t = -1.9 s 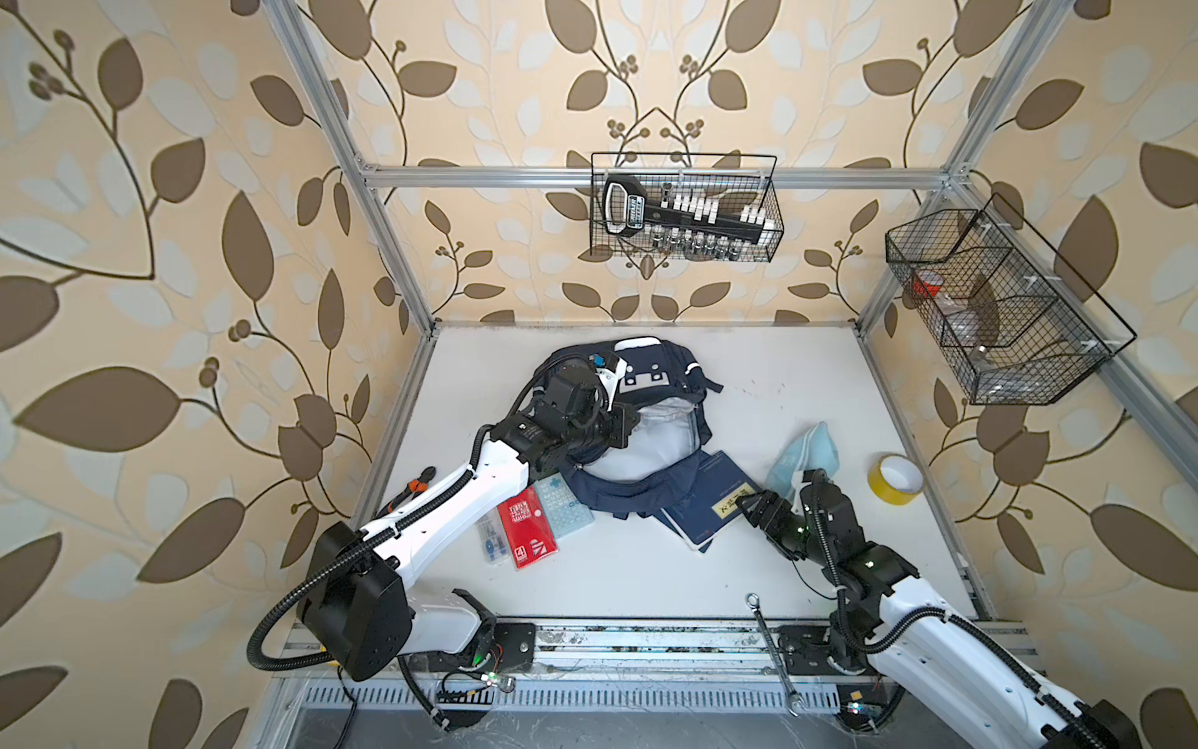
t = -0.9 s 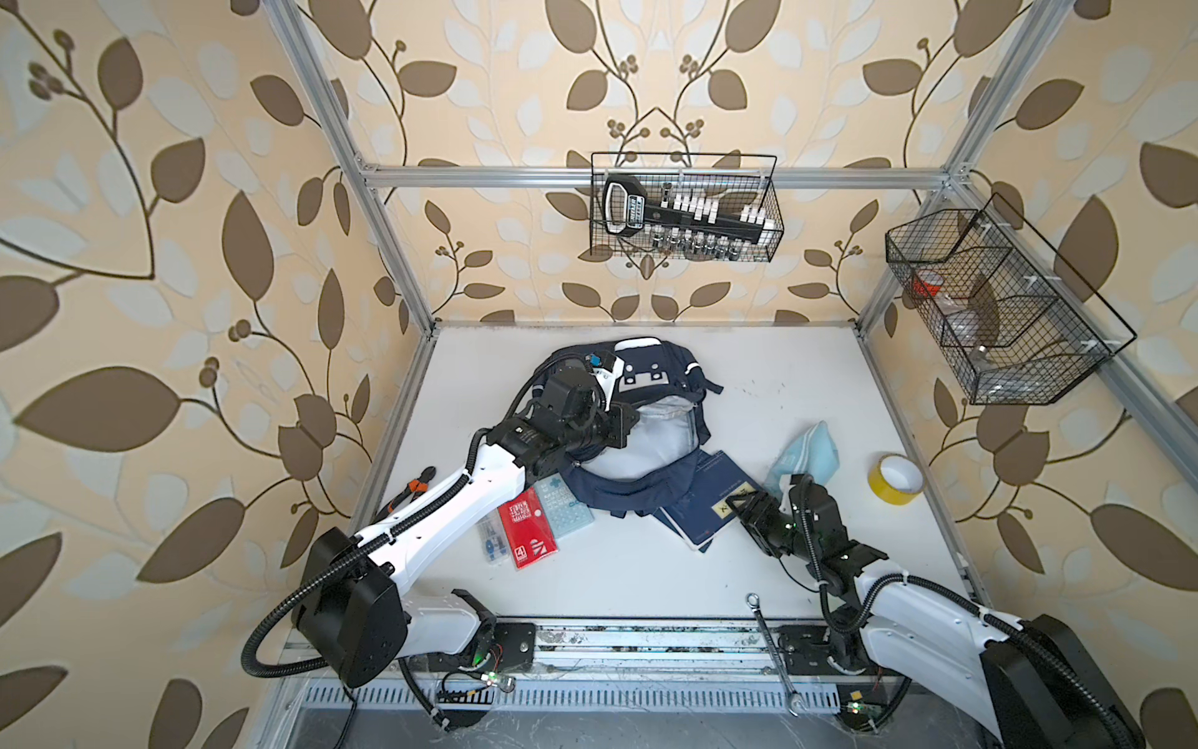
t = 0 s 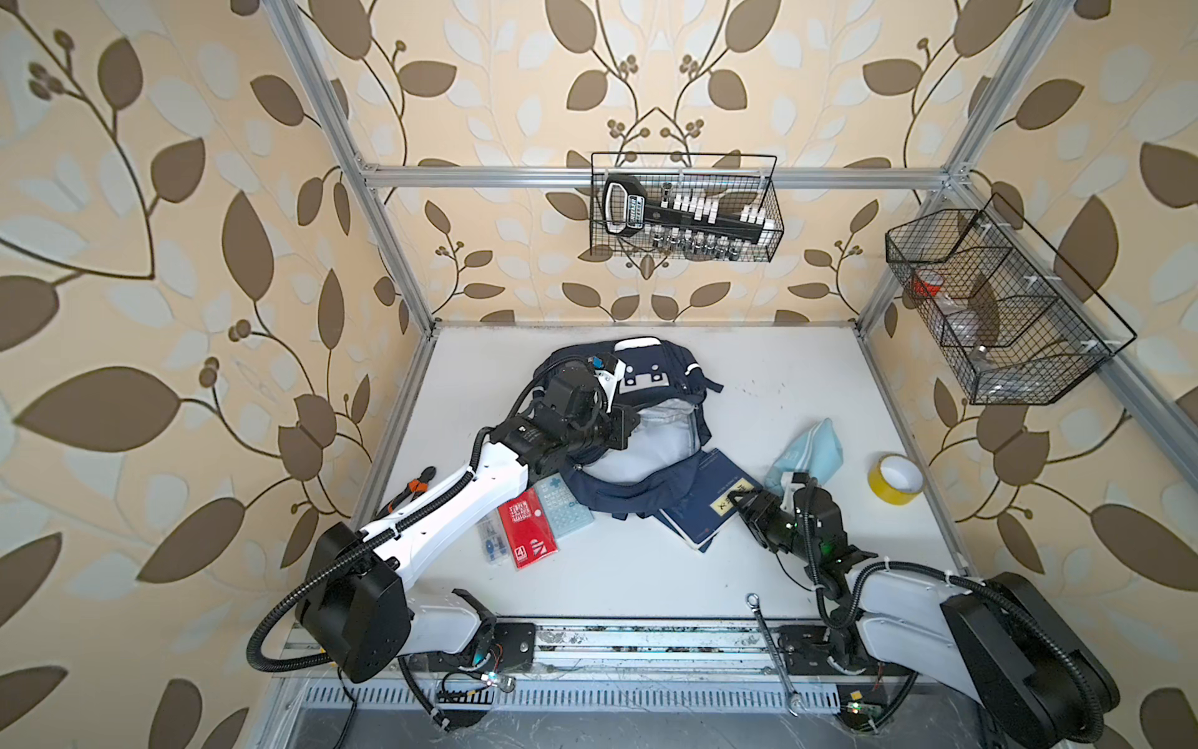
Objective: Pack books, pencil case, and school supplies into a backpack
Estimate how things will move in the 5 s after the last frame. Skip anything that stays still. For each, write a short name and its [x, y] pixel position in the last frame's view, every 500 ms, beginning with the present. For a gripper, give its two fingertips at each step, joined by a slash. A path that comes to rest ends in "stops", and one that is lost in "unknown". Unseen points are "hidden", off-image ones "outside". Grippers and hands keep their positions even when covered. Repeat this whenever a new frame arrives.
robot's right gripper: [730, 496]/[740, 512] [731, 492]/[737, 503] [732, 486]/[736, 492] [739, 464]/[753, 476] [742, 470]/[746, 473] [763, 454]/[764, 455] [727, 448]/[741, 457] [714, 469]/[716, 469] [742, 492]/[752, 499] [738, 513]/[760, 530] [731, 517]/[749, 538]

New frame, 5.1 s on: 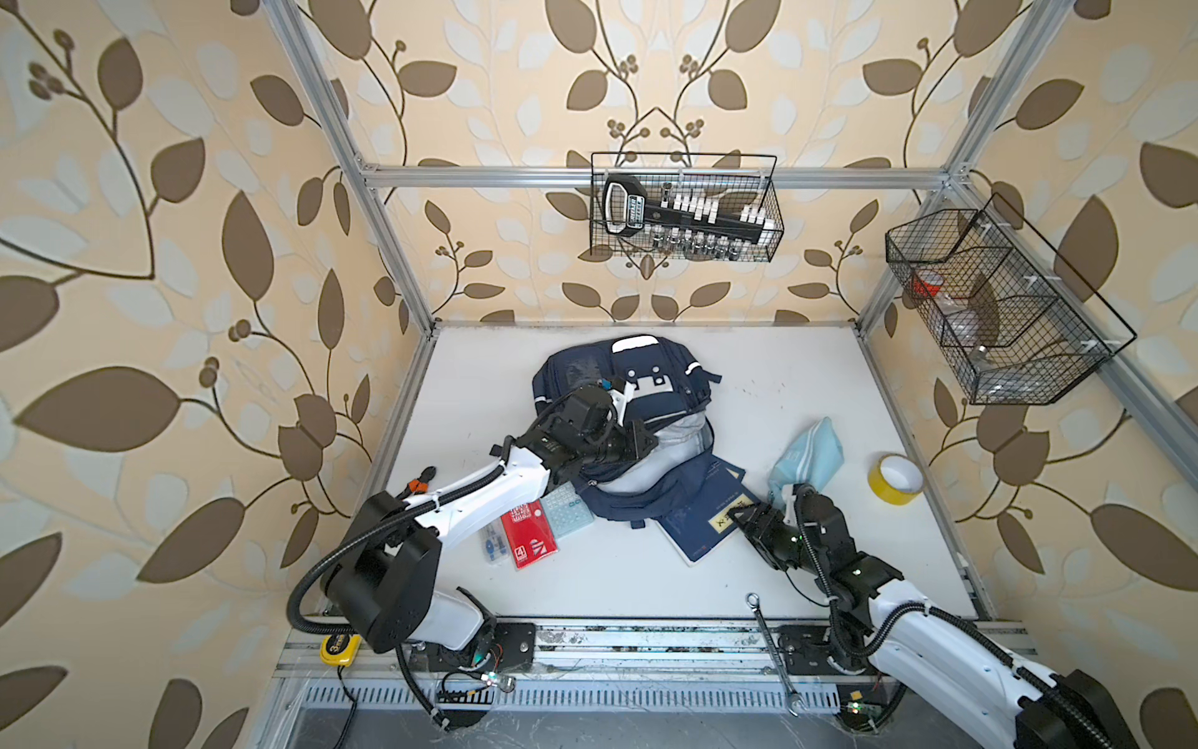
navy book with yellow label: [704, 511] [704, 508] [706, 501] [706, 494] [727, 471] [748, 443] [744, 430] [705, 460] [677, 464] [652, 455] [630, 441]
robot's left gripper: [657, 442]/[658, 442] [670, 464]/[670, 464] [669, 464]/[670, 464] [668, 466]/[669, 466] [655, 404]/[656, 404] [648, 417]/[649, 417] stops
robot's right gripper: [730, 514]/[747, 535] [730, 505]/[743, 526] [728, 493]/[738, 509] [726, 493]/[728, 496] [751, 458]/[753, 460] [759, 445]/[761, 447] [771, 426]/[773, 428] [723, 457]/[724, 459] [715, 446]/[716, 448] [673, 444]/[674, 446] [654, 418]/[655, 420]

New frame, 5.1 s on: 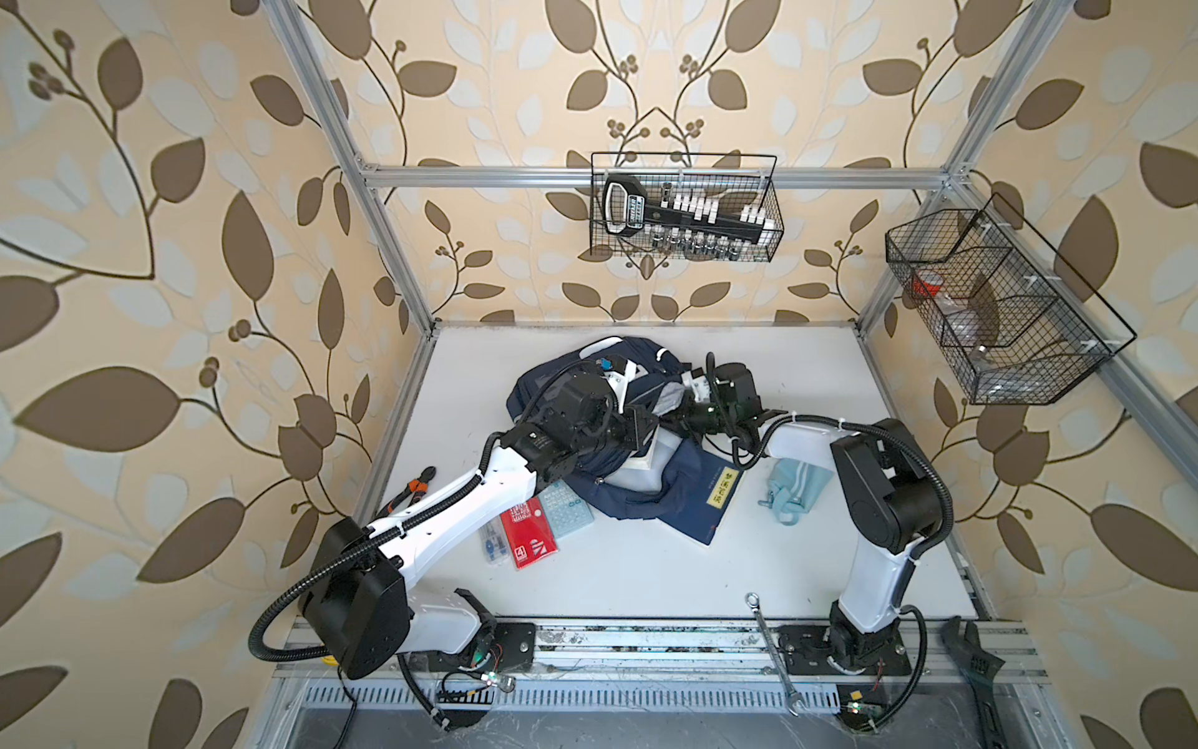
robot's right gripper: [649, 416]/[650, 418] [630, 418]/[631, 420] [646, 409]/[661, 423] [694, 421]/[714, 433] [722, 466]/[746, 479] [711, 465]/[732, 475] [714, 474]/[736, 487] [722, 507]/[743, 524] [719, 504]/[732, 518] [715, 505]/[721, 512] [714, 499]/[718, 504]

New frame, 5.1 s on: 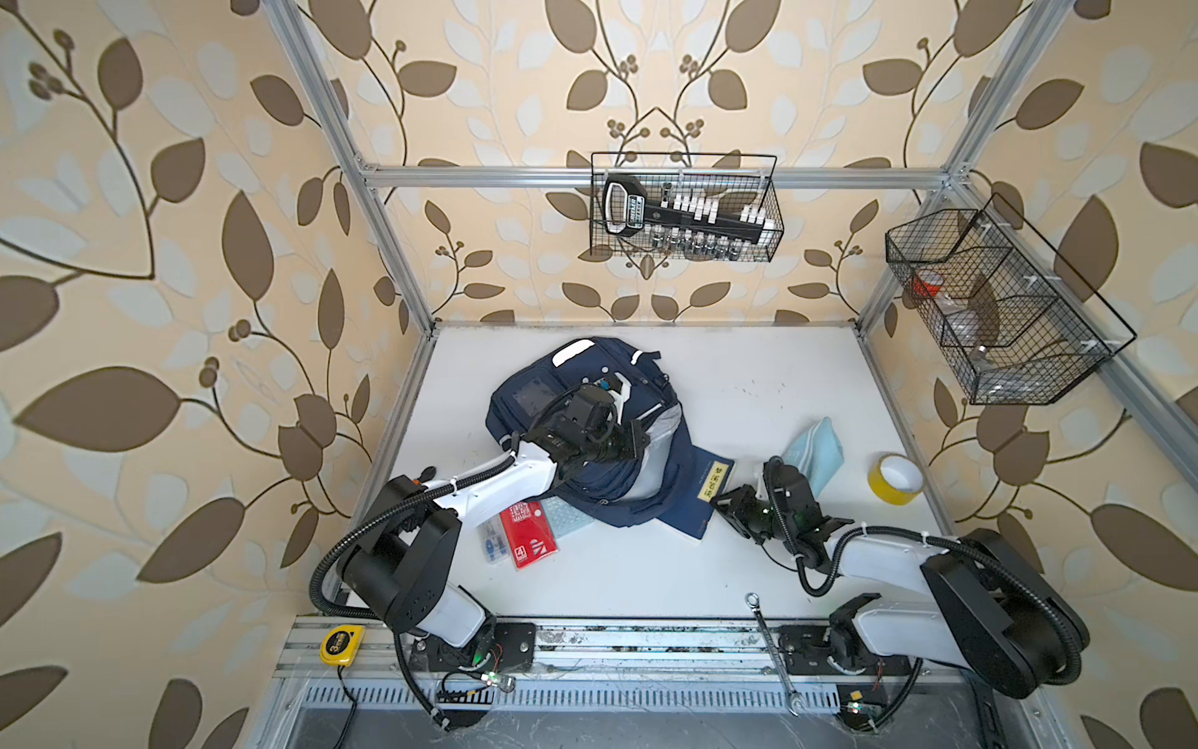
robot's right gripper: [712, 501]/[718, 509] [709, 491]/[711, 494] [701, 482]/[708, 489] [698, 481]/[700, 482] [711, 474]/[712, 474] [722, 453]/[732, 460] [702, 443]/[722, 449] [710, 443]/[712, 443] [707, 435]/[721, 440] [700, 459]/[713, 463] [695, 458]/[702, 461]

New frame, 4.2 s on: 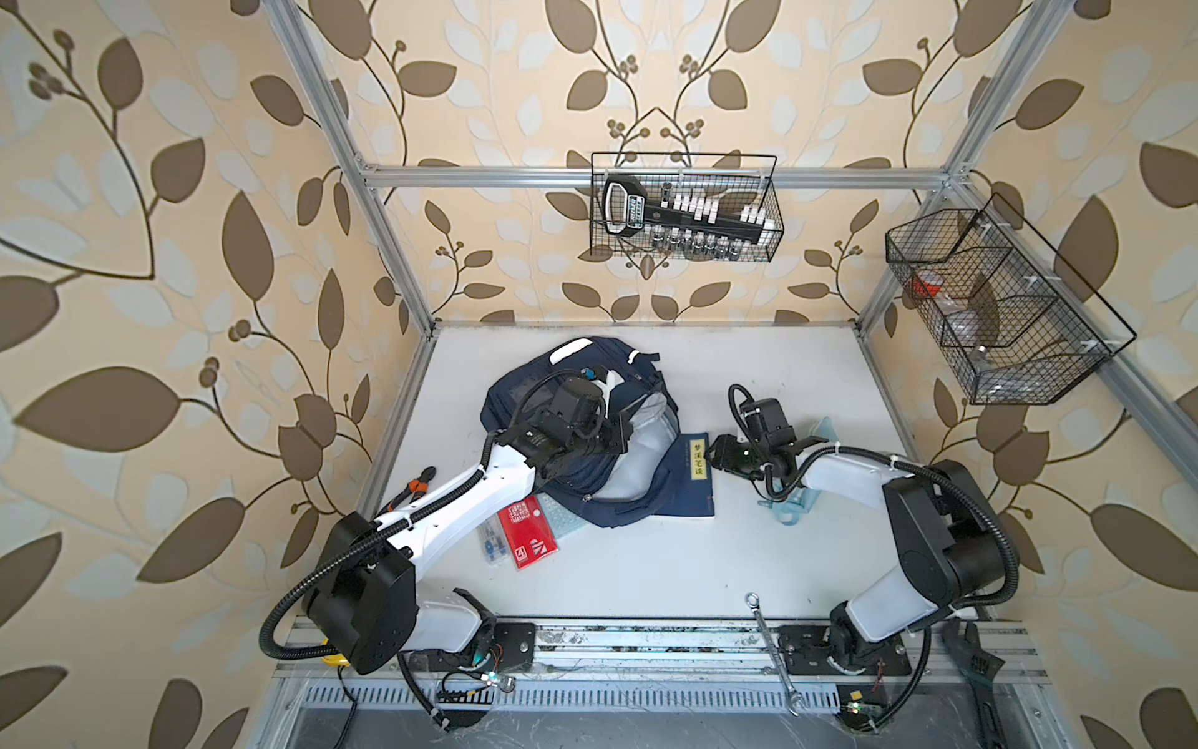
navy book with yellow label: [680, 476] [680, 475] [680, 474] [686, 469] [704, 457] [693, 441] [677, 455] [673, 471] [689, 473] [673, 472] [656, 471]
robot's right gripper: [705, 455]/[724, 462] [698, 460]/[707, 463] [694, 464]/[700, 466] [704, 450]/[705, 451] [714, 442]/[715, 442] [702, 425]/[703, 425] [686, 442]/[687, 442] [675, 461]/[689, 467] [688, 459]/[715, 469] [686, 475]/[691, 478] [645, 435]/[652, 439]

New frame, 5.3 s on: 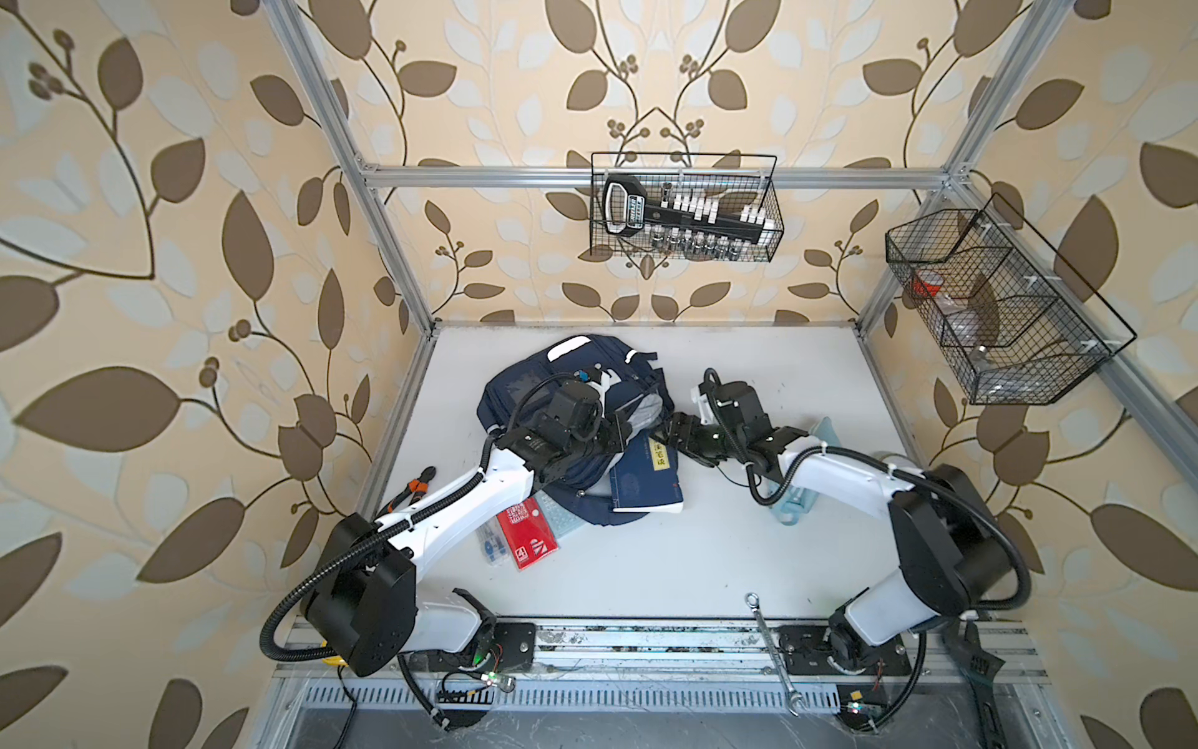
navy book with yellow label: [646, 470] [646, 469] [645, 468] [644, 467] [644, 462] [621, 449] [603, 438] hidden hidden hidden hidden
robot's left gripper: [629, 428]/[630, 428] [630, 431]/[631, 430] [633, 430]/[634, 430] [633, 429]/[634, 429] [633, 430]/[633, 430] [633, 428]/[634, 428] [637, 426]/[637, 426] [632, 427]/[645, 426] [572, 429]/[603, 420] [544, 509]/[565, 496] [541, 519]/[564, 499]
robot's right gripper: [651, 433]/[676, 446] [667, 475]/[691, 490] [655, 483]/[672, 497] [657, 485]/[663, 490] [663, 474]/[664, 475] [658, 468]/[659, 469] [613, 432]/[614, 434] [631, 434]/[650, 445] [642, 488]/[666, 487] [576, 519]/[605, 508] [600, 486]/[624, 470]

